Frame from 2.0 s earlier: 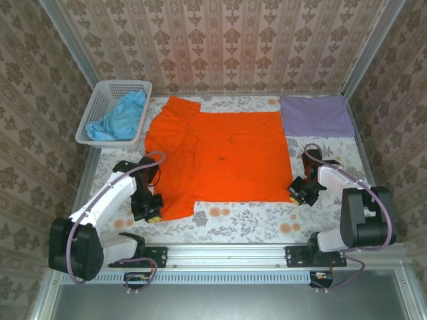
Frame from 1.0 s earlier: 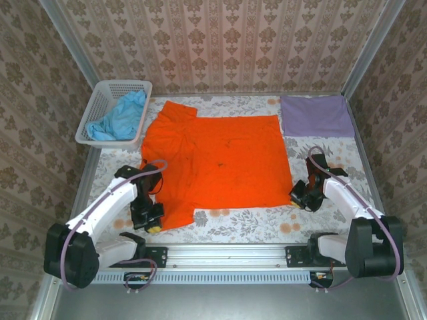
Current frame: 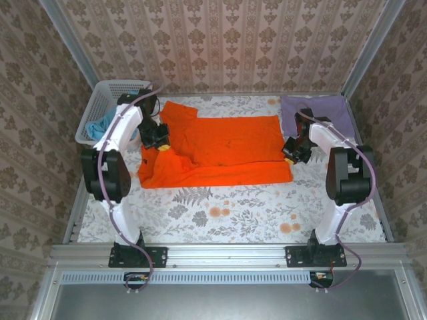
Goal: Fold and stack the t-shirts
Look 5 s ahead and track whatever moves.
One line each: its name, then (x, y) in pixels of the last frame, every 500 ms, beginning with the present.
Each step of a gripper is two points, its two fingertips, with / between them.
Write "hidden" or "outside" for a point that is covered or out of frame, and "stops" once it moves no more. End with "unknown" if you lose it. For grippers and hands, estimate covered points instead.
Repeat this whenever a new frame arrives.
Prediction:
orange t-shirt: (212, 150) (212, 150) (212, 150) (212, 150) (213, 151) (213, 151) (213, 151) (212, 162) (215, 176) (219, 181) (220, 182)
robot's left gripper: (167, 149)/(167, 149) (160, 142)/(169, 138) (165, 168)/(175, 164) (154, 185)/(164, 181) (142, 186)/(154, 182) (147, 169)/(158, 165) (166, 184)/(173, 181) (163, 193)/(170, 190) (159, 212)/(167, 209) (159, 215)/(169, 211) (166, 138)/(182, 133)
robot's right gripper: (288, 161)/(288, 161) (293, 160)/(296, 162) (264, 164)/(268, 166) (267, 180)/(272, 183) (272, 178)/(278, 183) (273, 175)/(279, 180) (265, 181)/(270, 184) (265, 192)/(270, 195) (270, 212)/(274, 216) (277, 218)/(284, 224) (277, 163)/(288, 173)

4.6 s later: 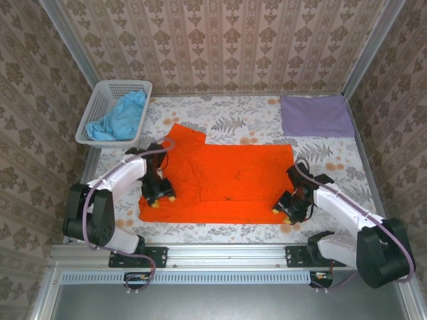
robot's left gripper: (159, 205)/(171, 201) (170, 127)/(184, 123) (172, 116)/(182, 114) (172, 121)/(182, 120) (173, 124)/(180, 124) (173, 124)/(177, 124) (174, 124)/(174, 124) (176, 124)/(176, 124) (182, 125)/(182, 125) (180, 119)/(180, 119) (178, 121)/(178, 121)
robot's right gripper: (276, 213)/(284, 220) (282, 152)/(293, 161) (291, 142)/(300, 148) (290, 145)/(298, 151) (291, 144)/(299, 150) (292, 142)/(300, 148) (292, 139)/(299, 144) (291, 139)/(297, 142) (289, 139)/(293, 143) stops

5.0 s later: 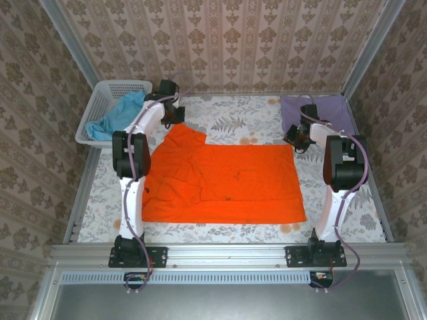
orange t-shirt: (220, 182) (220, 182) (220, 182) (220, 182) (220, 182) (221, 185) (221, 190) (221, 191) (221, 191) (222, 191) (225, 190)
robot's left gripper: (178, 121)/(178, 121) (178, 120)/(178, 120) (178, 119)/(178, 119) (176, 118)/(176, 118) (172, 125)/(172, 125) (167, 137)/(167, 137) (159, 158)/(159, 158) (136, 169)/(145, 166) (166, 154)/(172, 154) (158, 163)/(163, 163) (154, 164)/(160, 164)
robot's right gripper: (287, 141)/(292, 144) (289, 143)/(291, 144) (289, 144)/(289, 144) (288, 141)/(288, 141) (290, 145)/(291, 145) (294, 154)/(294, 155) (297, 165)/(297, 165) (309, 173)/(313, 177) (280, 162)/(283, 164) (281, 163)/(284, 165) (288, 157)/(294, 162)

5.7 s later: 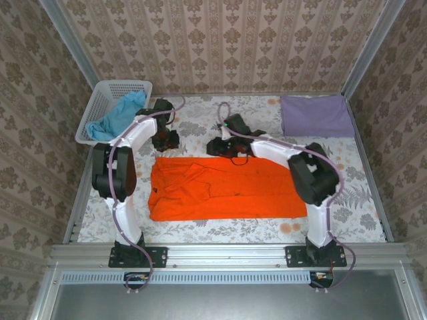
robot's left gripper: (170, 149)/(174, 149) (173, 159)/(176, 159) (173, 160)/(176, 159) (172, 160)/(175, 159) (172, 159)/(175, 159) (172, 159)/(175, 159) (172, 159)/(175, 158) (168, 156)/(175, 155) (187, 164)/(191, 164) (184, 188)/(188, 188) (174, 156)/(177, 155)
robot's right gripper: (209, 151)/(216, 152) (191, 159)/(198, 159) (191, 164)/(197, 163) (194, 166)/(194, 166) (196, 171)/(197, 171) (200, 181)/(200, 181) (205, 191)/(208, 190) (222, 175)/(228, 175) (267, 156)/(271, 160) (271, 158)/(275, 161) (275, 157)/(279, 160)

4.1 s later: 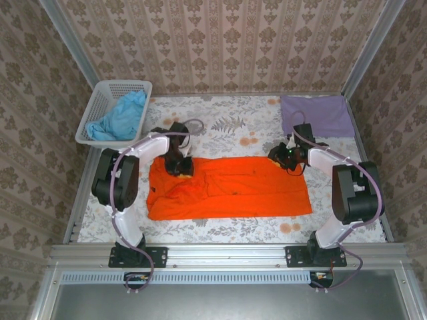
orange t-shirt: (228, 187) (228, 187) (228, 187) (228, 183) (227, 176) (227, 175) (232, 172) (243, 161) (244, 160) (225, 161) (211, 163)
robot's left gripper: (186, 176)/(190, 176) (183, 186)/(187, 186) (173, 159)/(176, 158) (168, 155)/(172, 155) (174, 129)/(186, 127) (181, 139)/(189, 137) (191, 137)/(199, 135) (224, 113)/(235, 108) (194, 100)/(212, 94) (155, 156)/(171, 147) (151, 155)/(167, 145)
robot's right gripper: (268, 158)/(273, 161) (272, 157)/(276, 161) (278, 159)/(282, 162) (291, 162)/(294, 166) (300, 162)/(305, 170) (275, 161)/(282, 167) (268, 183)/(276, 186) (267, 190)/(275, 192) (247, 193)/(253, 195) (219, 187)/(225, 189) (176, 189)/(185, 190)

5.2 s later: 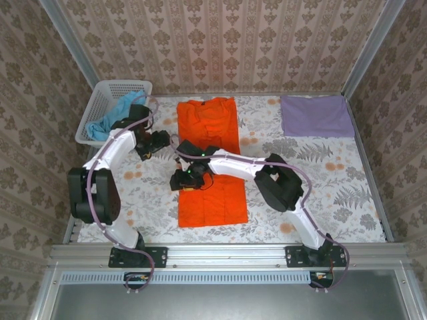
orange t-shirt: (211, 163) (211, 163) (211, 163) (211, 163) (211, 163) (211, 163) (213, 168) (214, 166) (213, 155) (213, 146) (213, 145)
robot's left gripper: (152, 154)/(168, 145) (173, 172)/(187, 167) (175, 225)/(184, 221) (180, 226)/(186, 222) (177, 227)/(185, 224) (181, 223)/(181, 223) (183, 230)/(183, 230) (188, 205)/(188, 205) (188, 156)/(188, 156) (186, 155)/(186, 155) (177, 144)/(184, 137)
robot's right gripper: (174, 189)/(185, 189) (231, 175)/(243, 177) (243, 214)/(252, 215) (243, 220)/(250, 221) (243, 220)/(245, 221) (243, 220)/(244, 220) (247, 227)/(248, 227) (246, 207)/(246, 207) (242, 161)/(242, 161) (238, 146)/(239, 147) (243, 139)/(250, 146)

